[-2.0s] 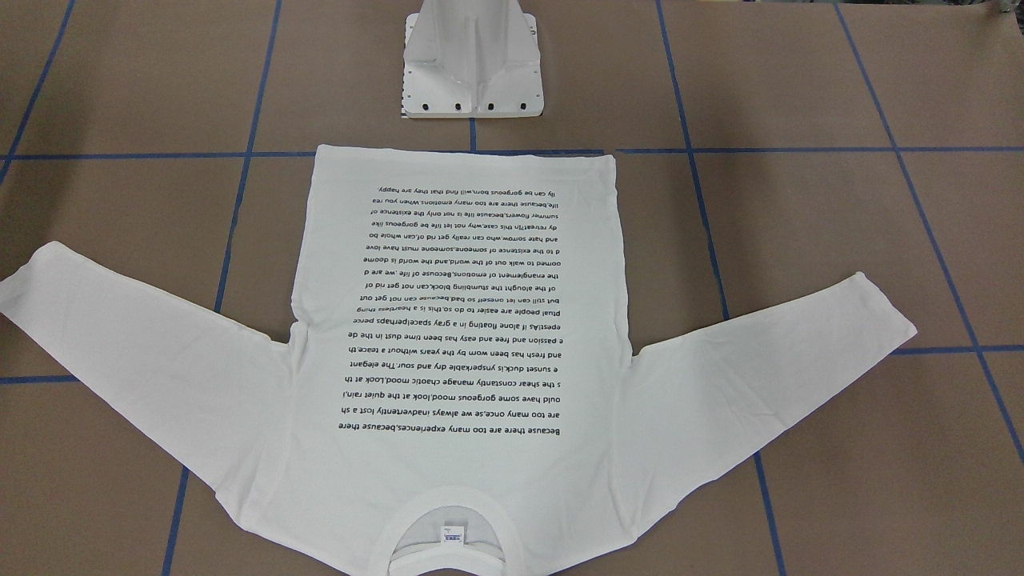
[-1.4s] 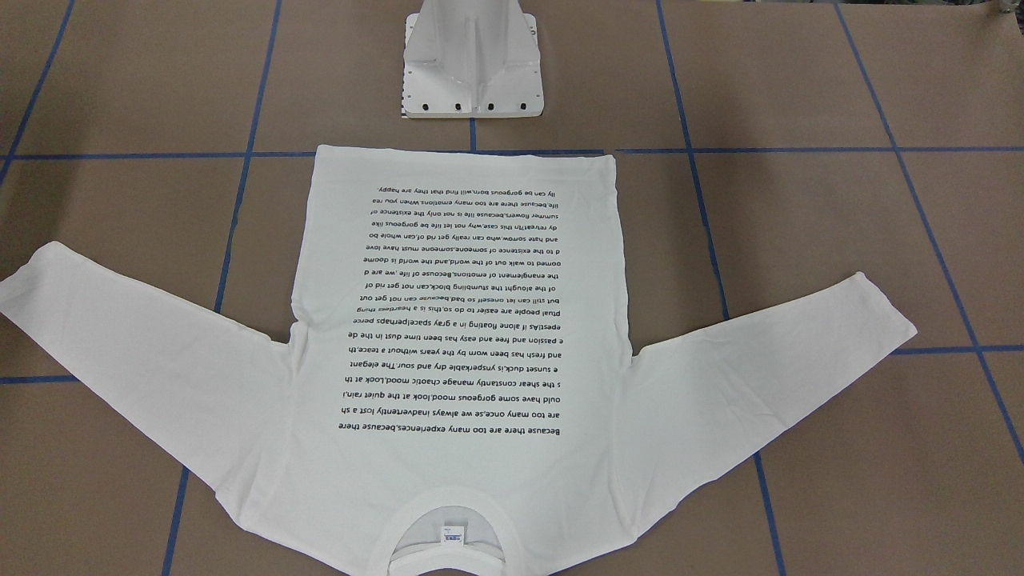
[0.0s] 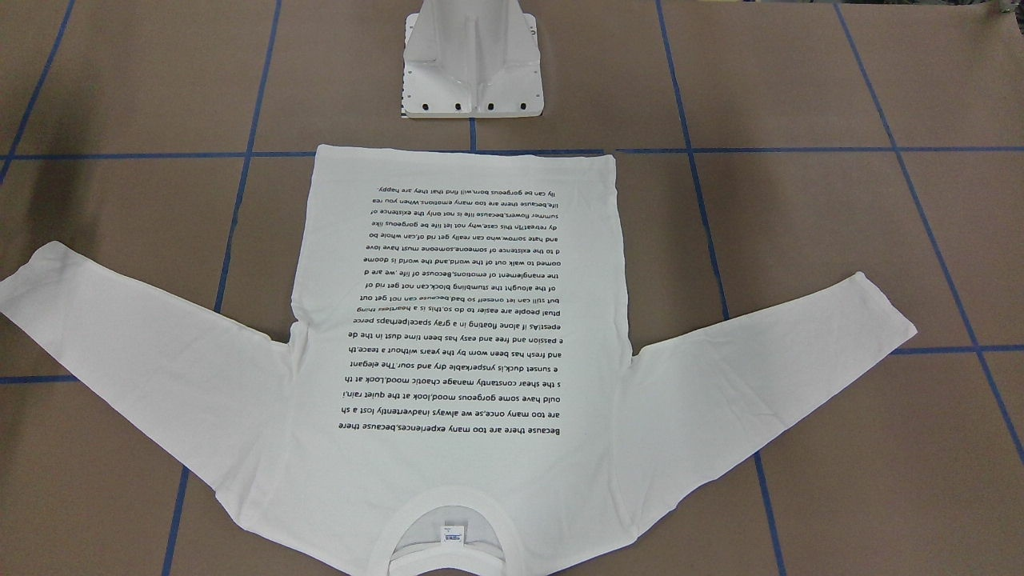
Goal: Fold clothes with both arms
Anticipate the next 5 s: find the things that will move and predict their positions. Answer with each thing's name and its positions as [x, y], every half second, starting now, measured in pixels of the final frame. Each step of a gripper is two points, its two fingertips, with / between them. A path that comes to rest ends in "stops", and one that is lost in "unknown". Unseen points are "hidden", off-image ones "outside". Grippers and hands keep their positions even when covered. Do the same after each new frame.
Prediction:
white long-sleeve shirt with black text: [453, 374] [453, 374] [453, 374] [453, 374] [456, 375] [461, 376] [467, 377] [476, 378] [486, 377] stops
robot's right gripper: outside [42, 287]/outside [40, 273]/outside [45, 273]/[9, 273] [34, 275]/[26, 275] [38, 281]/[35, 282] [81, 337]/[79, 336] [228, 399]/[225, 398] [415, 434]/[413, 433] [518, 394]/[516, 394] [561, 377]/[558, 377]

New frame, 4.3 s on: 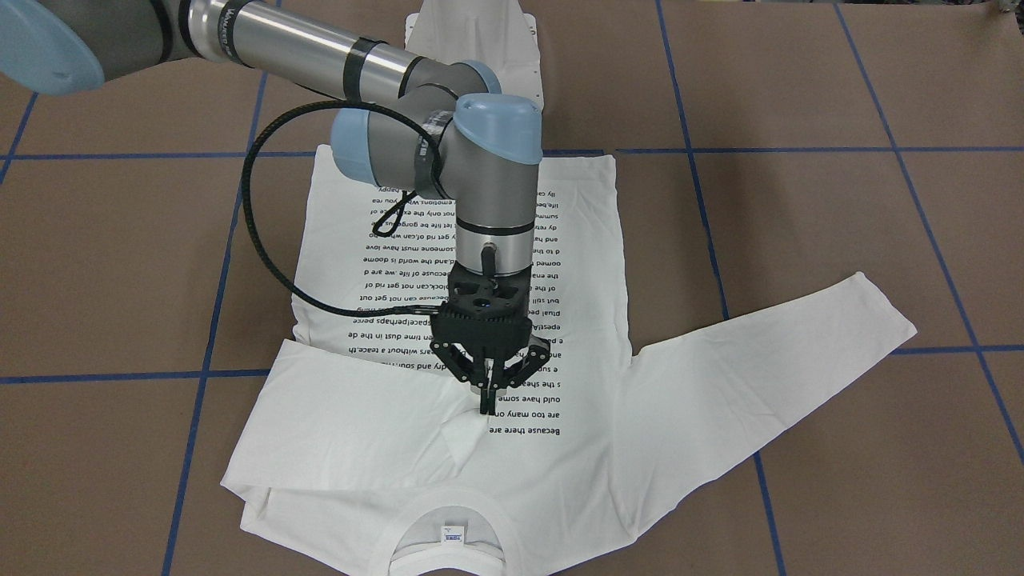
robot's left gripper: outside outside outside outside outside outside/[1017, 276] [982, 311]/[921, 294] [931, 295]/[875, 279] [898, 294]/[853, 280] [885, 292]/[846, 279] [875, 291]/[854, 285]
robot's right gripper: [496, 408]/[493, 407] [551, 381]/[549, 380] [596, 359]/[594, 358] [630, 339]/[606, 339] [614, 362]/[545, 358] [450, 396]/[376, 395] [211, 356]/[128, 367] [132, 326]/[47, 340] stops

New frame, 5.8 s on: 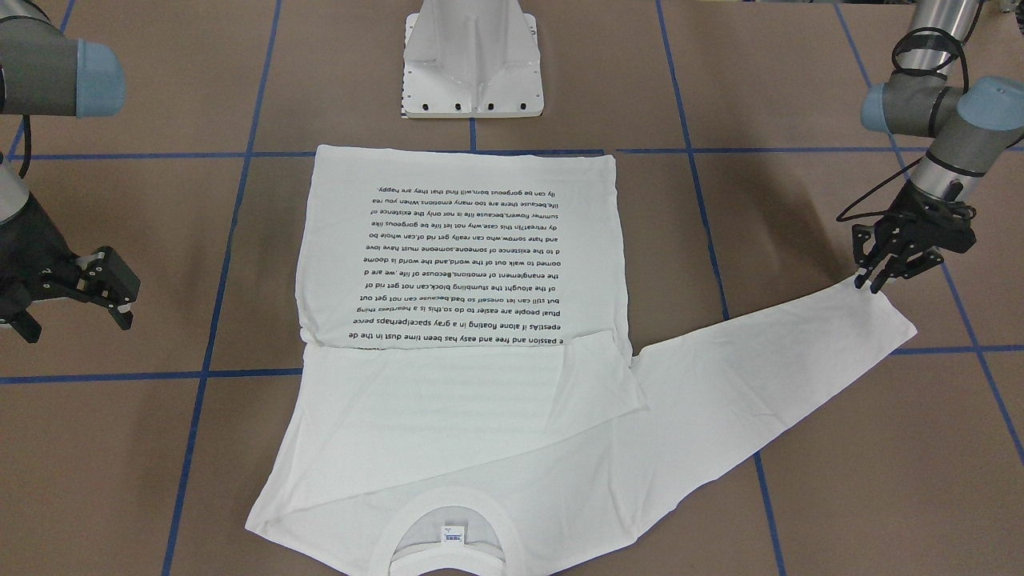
white long-sleeve shirt with black text: [496, 373] [496, 373] [496, 373] [496, 373] [496, 373] [497, 373] [497, 373] [492, 374] [481, 374] [470, 373] [464, 370]
robot's left gripper: [866, 290]/[862, 288] [876, 292]/[854, 285] [880, 289]/[854, 281] [879, 288]/[851, 279] [877, 288]/[850, 279] [860, 285]/[860, 285] [843, 290]/[843, 290] [805, 336]/[804, 336] [711, 384]/[711, 384] [550, 379]/[550, 379] [421, 342]/[421, 341]

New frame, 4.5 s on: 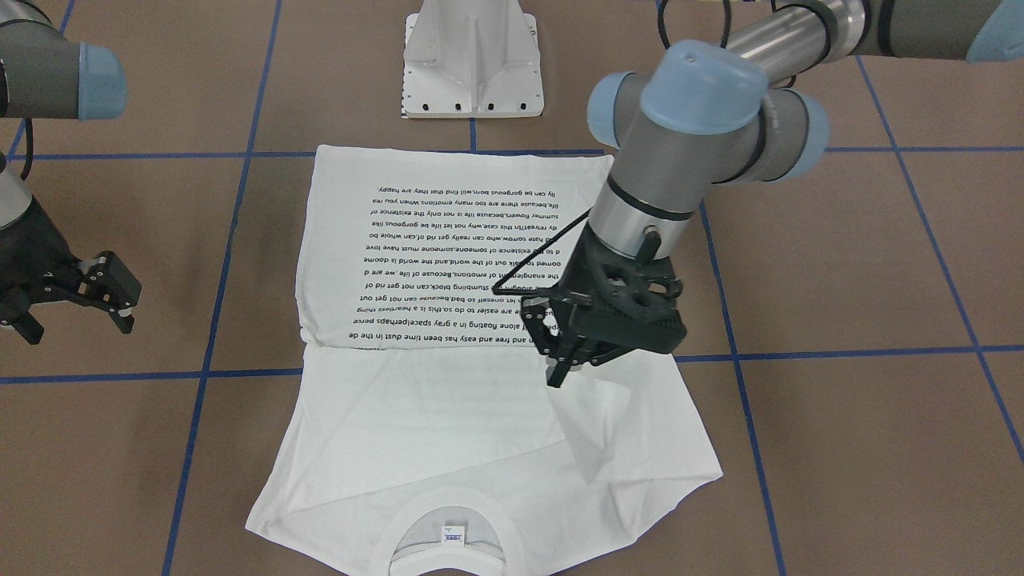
robot's left gripper: [558, 380]/[558, 380] [425, 343]/[424, 343] [347, 313]/[347, 313] [337, 300]/[310, 289] [471, 331]/[415, 298] [696, 387]/[639, 342] [767, 396]/[707, 348] [770, 395]/[710, 349] [768, 395]/[708, 349] stops
robot's right gripper: [127, 328]/[43, 338] [127, 329]/[43, 339] [127, 329]/[42, 339] [133, 329]/[50, 339] [223, 344]/[144, 352] [364, 356]/[292, 360] [434, 327]/[374, 329] [440, 320]/[393, 324] [433, 316]/[396, 320] [427, 314]/[400, 318] [405, 327]/[403, 328]

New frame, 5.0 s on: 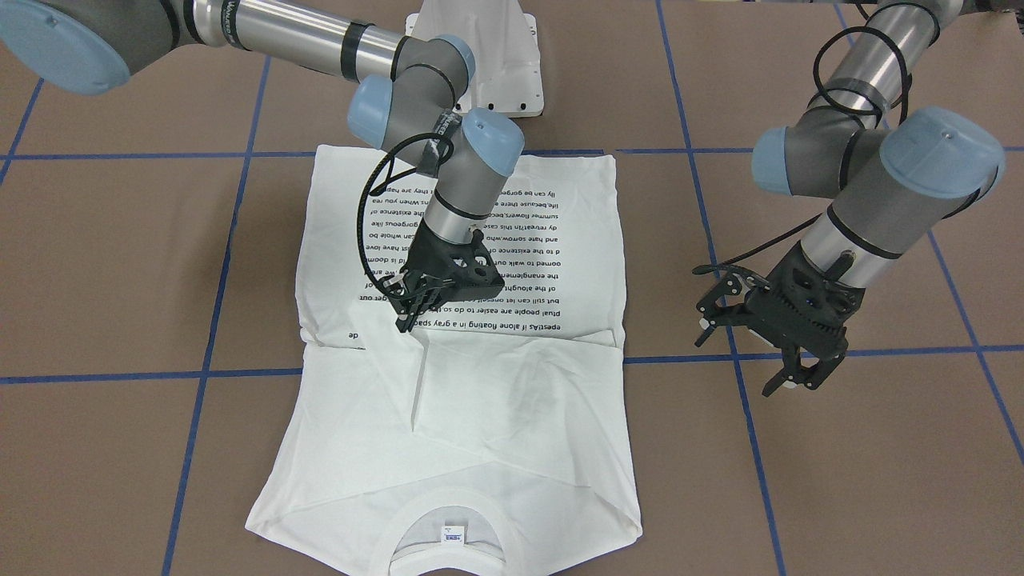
robot's left gripper: [763, 389]/[701, 344] [761, 387]/[699, 343] [759, 386]/[697, 341] [764, 374]/[701, 332] [738, 281]/[680, 250] [662, 215]/[611, 200] [635, 187]/[587, 181] [629, 172]/[583, 166] [619, 171]/[587, 167] [613, 171]/[592, 169] [599, 168]/[598, 168]
robot's right gripper: [402, 330]/[401, 330] [321, 368]/[319, 368] [310, 375]/[279, 379] [327, 349]/[260, 360] [296, 262]/[232, 267] [316, 185]/[261, 185] [327, 171]/[274, 170] stops

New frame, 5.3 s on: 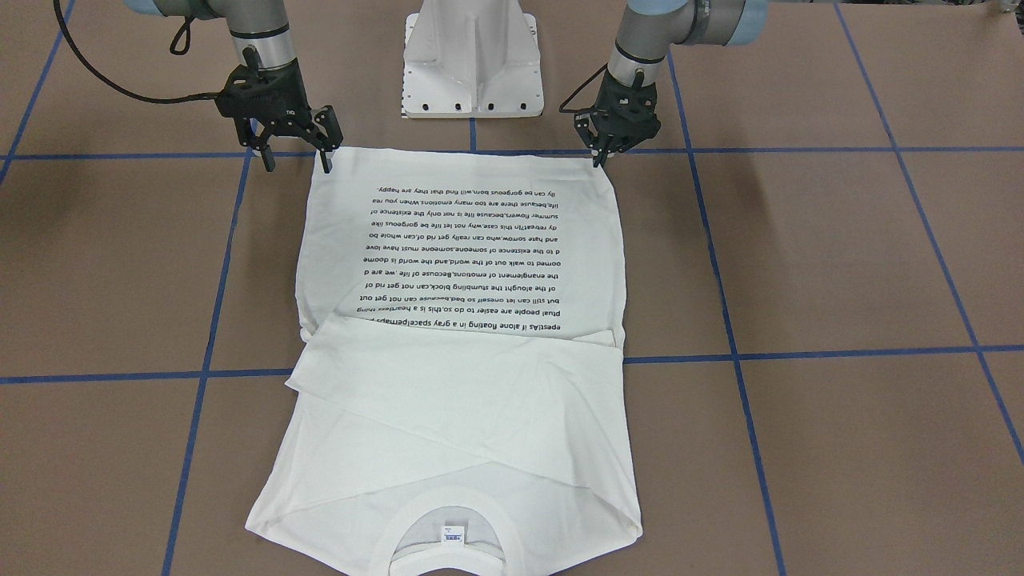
white long-sleeve shirt with black text: [458, 368] [458, 368] [458, 368] [458, 368] [458, 368] [450, 333] [439, 280] [434, 271] [436, 309] [436, 333] [436, 348]
robot's left gripper: [594, 165]/[593, 164] [594, 166]/[593, 166] [594, 166]/[593, 166] [593, 165]/[592, 165] [593, 165]/[592, 165] [591, 159]/[590, 159] [583, 67]/[582, 66] [590, 85]/[588, 85] [610, 186]/[609, 186] [614, 256]/[613, 256] [611, 319]/[610, 319]
robot's right gripper: [332, 169]/[281, 167] [340, 155]/[296, 152] [331, 158]/[302, 155] [332, 158]/[306, 156] [328, 156]/[319, 156] [320, 147]/[319, 147] [267, 60]/[266, 60] [268, 81]/[266, 81] [220, 175]/[218, 174] [200, 282]/[198, 282] [237, 366]/[235, 365]

